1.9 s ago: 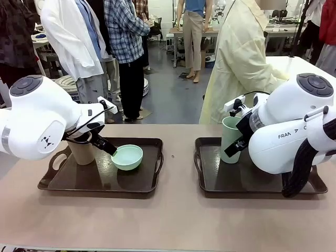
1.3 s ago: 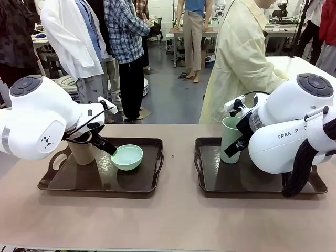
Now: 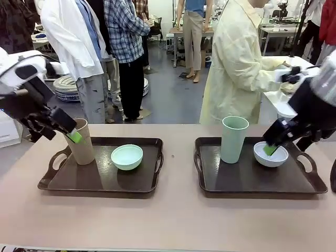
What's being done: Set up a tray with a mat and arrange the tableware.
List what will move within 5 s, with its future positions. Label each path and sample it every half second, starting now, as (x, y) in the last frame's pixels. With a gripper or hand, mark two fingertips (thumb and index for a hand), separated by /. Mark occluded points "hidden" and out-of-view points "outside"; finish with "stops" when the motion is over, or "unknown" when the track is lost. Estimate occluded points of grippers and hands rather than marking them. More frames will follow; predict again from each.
blue cloth mat: (284, 74) (281, 78) (277, 82) (270, 84) (253, 90) (235, 97) (234, 105) (240, 111) stops
hand on the left: outside outside (279, 81)/(280, 86) (270, 83)/(271, 88) (247, 91)/(249, 94) (218, 96)/(223, 99) (213, 95)/(217, 102) (219, 100)/(222, 106) (219, 100)/(221, 106) (218, 100)/(220, 106) (217, 102)/(219, 108)
hand on the right: (288, 65)/(291, 67) (280, 68)/(284, 71) (274, 71)/(277, 74) (269, 74)/(271, 78) (254, 79)/(257, 83) (245, 88)/(249, 91) (250, 98)/(251, 102) (259, 104)/(261, 109) (259, 105)/(261, 109) (259, 105)/(261, 110) (257, 102)/(259, 107)
robot's left gripper: (77, 142)/(54, 138) (57, 117)/(43, 130) (27, 116)/(26, 137) (27, 118)/(24, 139) (24, 121)/(21, 141) stops
robot's right gripper: (299, 149)/(267, 153) (331, 138)/(311, 121) outside outside stops

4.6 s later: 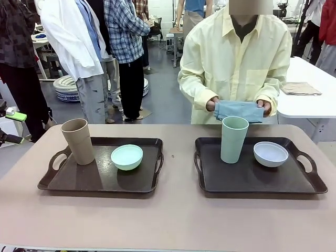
blue cloth mat: (239, 112) (238, 110) (239, 106) (237, 104) (228, 107) (226, 105) (230, 104) (233, 103) (236, 100) (240, 95) (239, 93)
hand on the left: (218, 100)/(219, 106) (217, 104)/(220, 109) (221, 105)/(223, 110) (226, 94)/(227, 100) (234, 85)/(232, 93) (229, 83)/(230, 88) (232, 79)/(231, 86) (216, 80)/(217, 86) (193, 79)/(193, 84) (199, 75)/(199, 81) (202, 65)/(207, 70)
hand on the right: (259, 106)/(261, 110) (256, 99)/(259, 104) (251, 89)/(254, 93) (244, 86)/(247, 89) (235, 83)/(236, 87) (237, 80)/(237, 86) (240, 81)/(239, 86) (250, 80)/(252, 84) (272, 77)/(276, 80) (276, 72)/(280, 74) (277, 76)/(281, 79)
robot's left gripper: (24, 121)/(22, 142) (24, 121)/(22, 142) (26, 121)/(23, 141) (53, 100)/(47, 106) (118, 102)/(111, 89) (156, 128)/(150, 112) (154, 125)/(149, 109) (168, 121)/(164, 106) (198, 130)/(198, 113) (206, 137)/(206, 123) (213, 142)/(211, 129)
robot's right gripper: outside outside outside outside (333, 140)/(308, 123) (317, 148)/(293, 132) (317, 147)/(293, 131) (316, 139)/(289, 129) (305, 134)/(278, 127) (299, 138)/(273, 132) (297, 141)/(271, 134)

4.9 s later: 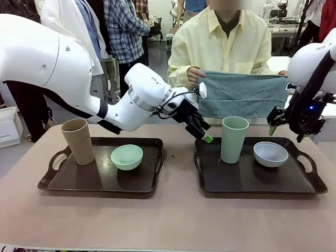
tall green cup: (233, 140) (233, 140) (233, 140) (233, 140) (233, 140) (235, 141) (236, 141) (238, 141) (238, 141) (237, 140) (239, 128)
lavender bowl: (271, 154) (271, 154) (271, 154) (271, 154) (271, 154) (271, 154) (271, 154) (271, 154) (270, 154) (267, 152) (266, 141)
blue cloth mat: (242, 95) (231, 86) (226, 85) (226, 89) (226, 91) (230, 88) (229, 92) (211, 93) (215, 95) (223, 96) (225, 96)
hand on the left: (201, 70)/(206, 76) (208, 46)/(210, 50) (216, 41)/(217, 45) (224, 49)/(226, 52) (229, 58)/(231, 62) (222, 69)/(224, 71) (215, 63)/(217, 66) (216, 60)/(220, 65) (223, 60)/(225, 65) (226, 63)/(228, 66) (225, 65)/(228, 68)
hand on the right: (280, 74)/(284, 76) (267, 88)/(268, 92) (256, 84)/(253, 89) (244, 69)/(241, 73) (237, 56)/(233, 60) (247, 54)/(242, 59) (252, 60)/(247, 64) (237, 61)/(232, 64) (232, 62)/(228, 66) (234, 64)/(230, 68) (234, 66)/(231, 69)
robot's left gripper: (211, 141)/(209, 129) (214, 144)/(213, 131) (218, 137)/(216, 124) (217, 149)/(217, 134) (222, 147)/(221, 133) (231, 150)/(230, 136) (236, 150)/(234, 136) (242, 150)/(241, 141) (241, 150)/(239, 138) (242, 146)/(242, 144) (241, 141)/(239, 129)
robot's right gripper: (297, 141)/(271, 134) (296, 141)/(270, 134) (294, 145)/(268, 139) (297, 151)/(271, 147) (295, 154)/(269, 150) (295, 156)/(270, 151) (296, 156)/(271, 151) (286, 157)/(276, 155) (282, 156)/(279, 156) (280, 156)/(279, 156) (279, 149)/(277, 149)

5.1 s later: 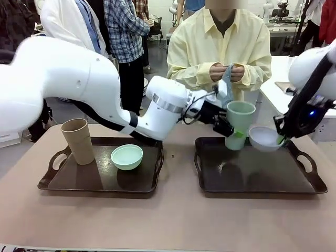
tall green cup: (239, 125) (251, 75) stops
lavender bowl: (266, 139) (296, 103) (306, 103) stops
blue cloth mat: (225, 97) (218, 100) (213, 99) (217, 92) (221, 88) (237, 94) (253, 133) (258, 162) (258, 173) stops
hand on the left: (225, 66)/(227, 68) (217, 73)/(219, 77) outside outside (180, 65)/(182, 68) (190, 70)/(190, 75) (198, 115)/(200, 121) (203, 168)/(203, 175) (192, 151)/(190, 158) (193, 136)/(190, 141) (191, 129)/(187, 133)
hand on the right: (234, 66)/(231, 69) outside (224, 79)/(218, 84) (250, 95)/(246, 101) (274, 60)/(272, 66) (300, 57)/(298, 62) (323, 113)/(321, 119) (333, 167)/(333, 174) (311, 147)/(316, 157) (291, 135)/(297, 140) (270, 129)/(275, 132)
robot's left gripper: (242, 133)/(240, 121) (256, 87)/(252, 71) (257, 82)/(247, 72) stops
robot's right gripper: (281, 141)/(280, 141) (313, 109)/(312, 108) (326, 108)/(324, 107) stops

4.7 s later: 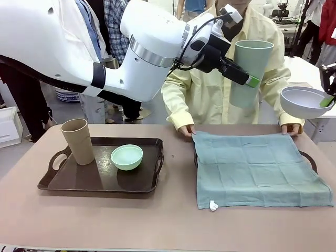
tall green cup: (250, 74) (250, 74) (250, 74) (246, 86) (242, 103) (238, 120) (235, 137) (234, 137) (236, 145) (236, 149) (235, 148)
lavender bowl: (307, 102) (307, 102) (306, 103) (299, 119) (292, 135) (288, 146) (284, 156) (284, 159) (276, 159) (272, 159) (271, 160)
hand on the left: (195, 132)/(191, 136) (189, 127)/(185, 131) outside outside outside outside outside outside outside outside outside
hand on the right: (284, 133)/(290, 134) (261, 126)/(264, 130) outside outside outside outside outside (248, 86)/(251, 91) (263, 78)/(268, 79) (272, 73)/(278, 71) outside
robot's left gripper: (257, 83)/(247, 73) (257, 83)/(247, 73) (257, 83)/(247, 73) (253, 94)/(243, 85) (250, 119)/(242, 109) (244, 138)/(239, 127) (239, 146)/(236, 134) (238, 147)/(236, 134) (240, 158)/(240, 143) (239, 161)/(239, 146) (238, 162)/(238, 145)
robot's right gripper: (326, 107)/(324, 107) (326, 107)/(324, 107) (326, 107)/(324, 107) (316, 125)/(315, 125) (306, 143)/(305, 142) (301, 155)/(300, 154) (298, 161)/(297, 161) (299, 163)/(297, 163) (287, 163)/(286, 162) (285, 166)/(284, 166) (297, 167)/(275, 162)

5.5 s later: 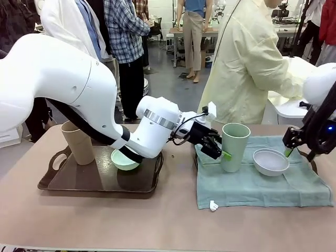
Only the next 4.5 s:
beige cloth mat: hidden hidden hidden (255, 89) (232, 94) (194, 97) (157, 98) (134, 102) (124, 103) (119, 105)
hand on the left: outside outside outside (251, 87)/(253, 94) (221, 89)/(223, 96) (183, 90)/(184, 96) (148, 91)/(149, 96) (129, 89)/(127, 95) (115, 91)/(113, 96) (105, 94)/(103, 100)
hand on the right: outside outside outside (255, 80)/(259, 83) (238, 85)/(241, 89) (203, 89)/(204, 94) (165, 95)/(164, 101) (146, 101)/(145, 107) (139, 103)/(139, 108) (136, 101)/(136, 107)
robot's left gripper: (230, 158)/(228, 143) (208, 160)/(203, 149) (181, 137)/(169, 127) (169, 127)/(150, 116) (168, 128)/(150, 117) (169, 128)/(151, 117) (153, 127)/(134, 118) (92, 116)/(69, 114) (71, 97)/(56, 106) (50, 103)/(45, 120)
robot's right gripper: (307, 160)/(287, 156) (327, 156)/(298, 149) (324, 140)/(294, 135) (320, 137)/(290, 132) (321, 134)/(291, 130) (321, 134)/(291, 130) (327, 136)/(296, 131) outside/(321, 129) outside outside

